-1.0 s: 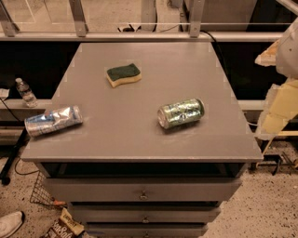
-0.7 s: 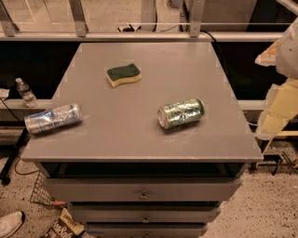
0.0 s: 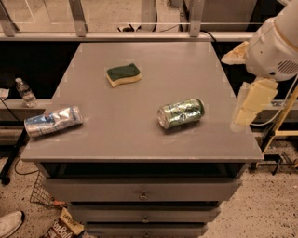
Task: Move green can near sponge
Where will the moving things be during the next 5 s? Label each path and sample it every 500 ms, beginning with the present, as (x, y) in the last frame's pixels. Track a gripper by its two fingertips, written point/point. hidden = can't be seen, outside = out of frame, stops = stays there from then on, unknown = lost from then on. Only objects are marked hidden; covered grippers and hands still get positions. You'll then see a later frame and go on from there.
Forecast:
green can: (181, 113) (181, 113) (181, 113) (181, 110) (182, 101) (177, 80) (173, 81) (169, 80) (166, 78) (163, 77) (162, 75)
robot gripper: (236, 129)/(222, 60) (205, 129)/(187, 72) (184, 133)/(167, 90) (178, 126)/(170, 100) (178, 116)/(170, 92) (173, 95)/(167, 73) (170, 95)/(164, 73) (166, 93)/(161, 72) (162, 89)/(159, 70) (159, 88)/(157, 69) (158, 87)/(156, 68)

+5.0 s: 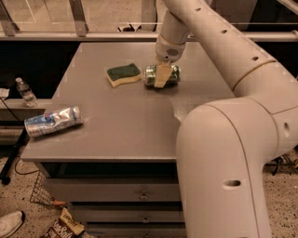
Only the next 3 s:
robot gripper: (158, 87)/(156, 68) (158, 87)/(156, 68) (157, 88)/(156, 66) (158, 92)/(155, 61) (159, 95)/(154, 55) (171, 94)/(166, 54) (191, 95)/(189, 54)

